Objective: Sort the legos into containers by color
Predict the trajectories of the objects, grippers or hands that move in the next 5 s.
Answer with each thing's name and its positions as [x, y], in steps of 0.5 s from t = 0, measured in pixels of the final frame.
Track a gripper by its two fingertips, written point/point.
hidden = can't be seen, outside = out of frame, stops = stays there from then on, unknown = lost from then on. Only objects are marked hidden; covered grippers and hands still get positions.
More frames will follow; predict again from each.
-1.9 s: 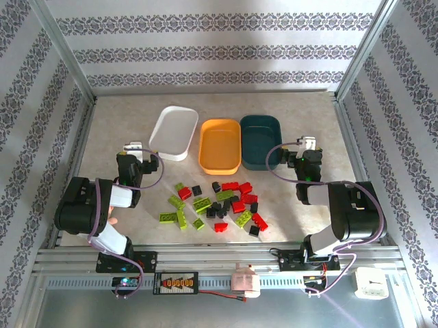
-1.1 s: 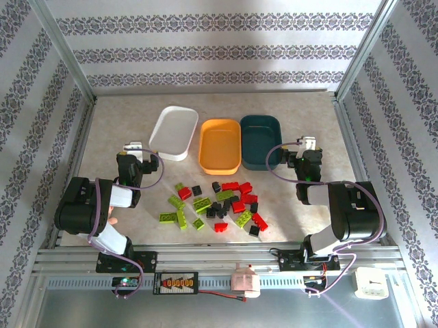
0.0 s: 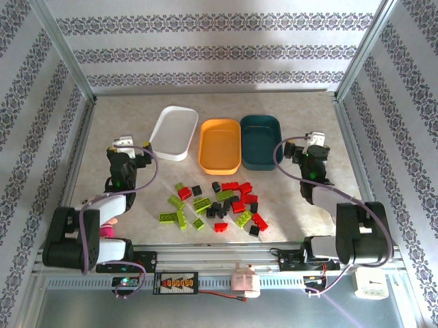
red rounded lego brick: [220, 227] [220, 227] [220, 227] hidden hidden hidden hidden hidden hidden [261, 151] hidden
robot's left gripper: [119, 145]/[144, 143] [103, 152]/[117, 136] [121, 148]/[131, 139] [144, 167]/[154, 158] [146, 171]/[157, 161] [146, 172]/[157, 162] [151, 172]/[162, 163] [156, 174]/[171, 167] [153, 184]/[169, 177] [149, 182]/[167, 175] [149, 183]/[166, 176]
robot's right gripper: [293, 141]/[317, 146] [302, 139]/[321, 153] [247, 183]/[266, 183] [213, 230]/[228, 219] [214, 235]/[228, 222] [216, 233]/[224, 225] [217, 220]/[221, 217] [254, 151]/[258, 151] [254, 139]/[267, 141] [216, 181]/[222, 179] [215, 171]/[219, 170]

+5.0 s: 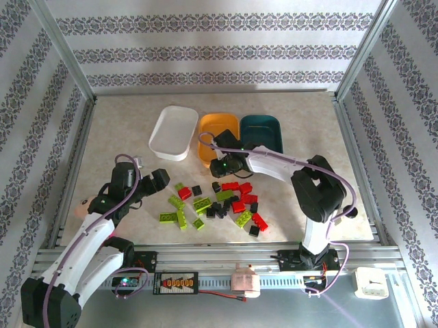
red square lego brick: [184, 193] [184, 193] hidden hidden hidden hidden hidden hidden [268, 145] stops
robot's left gripper: [149, 183]/[166, 175] [161, 194]/[177, 191] [176, 193]/[191, 194] [179, 192]/[190, 193] [217, 160]/[227, 161] [260, 136]/[269, 137] [249, 135]/[263, 136] [199, 162]/[220, 164] [173, 169]/[195, 170] [167, 173]/[189, 174] [157, 184]/[180, 183]
robot's right gripper: [215, 171]/[219, 170] [216, 168]/[224, 166] [225, 173]/[235, 171] [229, 171]/[240, 169] [259, 165]/[271, 166] [265, 174]/[280, 175] [248, 201]/[263, 199] [250, 206]/[261, 205] [254, 205]/[261, 205] [256, 194]/[260, 194] [222, 147]/[225, 147]

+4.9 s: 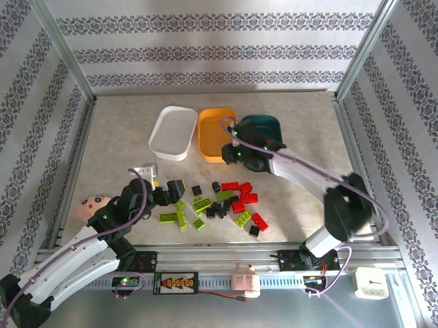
small green lego brick: [181, 185] [181, 185] hidden hidden hidden [183, 141] [179, 139] [172, 135] stops
robot's left gripper: [159, 183]/[181, 182] [155, 192]/[177, 190] [166, 192]/[184, 191] [174, 185]/[187, 186] [179, 174]/[187, 174] [175, 138]/[183, 136] [173, 134]/[189, 130] [147, 165]/[168, 158] [141, 181]/[162, 173] [144, 183]/[165, 175] [152, 189]/[170, 182]
robot's right gripper: [225, 153]/[228, 153] [214, 139]/[225, 138] [221, 152]/[233, 151] [225, 154]/[238, 153] [230, 158]/[243, 157] [233, 175]/[246, 173] [214, 193]/[227, 187] [189, 192]/[201, 185] [192, 193]/[200, 189] [199, 165]/[204, 164] [207, 135]/[216, 134]

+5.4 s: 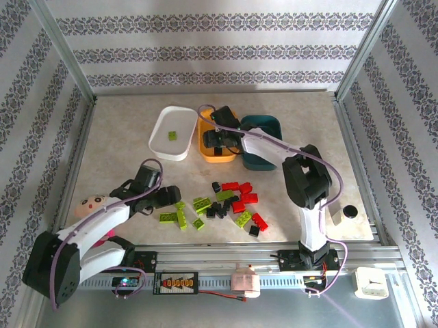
long green lego brick: [181, 219] hidden hidden hidden hidden [179, 138] [183, 140] stops
robot's left gripper: [162, 200]/[178, 196] [169, 208]/[185, 209] [175, 226]/[192, 227] [174, 220]/[185, 220] [187, 201]/[191, 201] [177, 140]/[181, 139] [173, 139]/[183, 136] [164, 143]/[178, 139] [149, 167]/[168, 162] [145, 171]/[166, 164] [142, 171]/[164, 164]
robot's right gripper: [208, 140]/[222, 138] [219, 155]/[233, 153] [221, 158]/[235, 156] [223, 159]/[237, 156] [227, 160]/[242, 158] [230, 171]/[244, 168] [224, 190]/[237, 184] [208, 215]/[220, 206] [191, 229]/[201, 218] [197, 229]/[205, 220] [193, 214]/[198, 210]

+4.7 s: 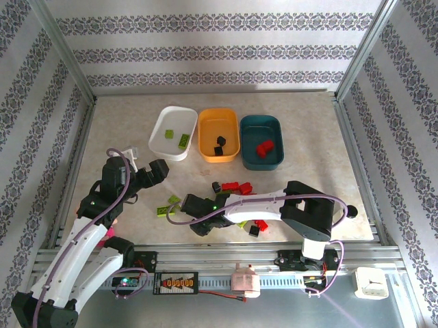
long green lego brick: [166, 211] [166, 211] [166, 211] [166, 211] hidden hidden hidden hidden [172, 141] stops
robot's left gripper: [144, 171]/[165, 164] [142, 172]/[163, 165] [147, 185]/[165, 178] [160, 200]/[178, 196] [155, 212]/[176, 209] [160, 210]/[173, 208] [164, 158]/[177, 154] [169, 133]/[182, 130] [168, 133]/[187, 128] [166, 171]/[188, 169] [166, 197]/[184, 191]
robot's right gripper: [198, 227]/[203, 221] [186, 184]/[191, 181] [170, 142]/[177, 139] [174, 147]/[187, 142] [193, 157]/[207, 152] [205, 155]/[220, 150] [217, 165]/[231, 161] [224, 173]/[238, 170] [226, 175]/[241, 172] stops

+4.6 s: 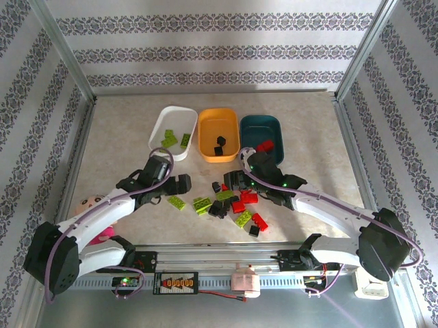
long green lego brick: [177, 202] [177, 203] [178, 203] [178, 202] [179, 197] hidden [177, 148] stops
robot's left gripper: [166, 184]/[187, 182] [167, 200]/[184, 194] [172, 203]/[185, 199] [176, 202]/[182, 202] [173, 170]/[179, 170] [165, 135]/[175, 133] [164, 141]/[183, 137] [154, 168]/[174, 162] [155, 176]/[174, 170] [156, 174]/[174, 169] [165, 179]/[182, 174]
robot's right gripper: [226, 177]/[241, 174] [227, 176]/[242, 173] [231, 181]/[246, 178] [233, 179]/[248, 176] [234, 178]/[248, 176] [235, 178]/[250, 176] [236, 182]/[251, 179] [207, 181]/[221, 175] [210, 188]/[218, 183] [209, 179]/[212, 177] [220, 138]/[224, 137]

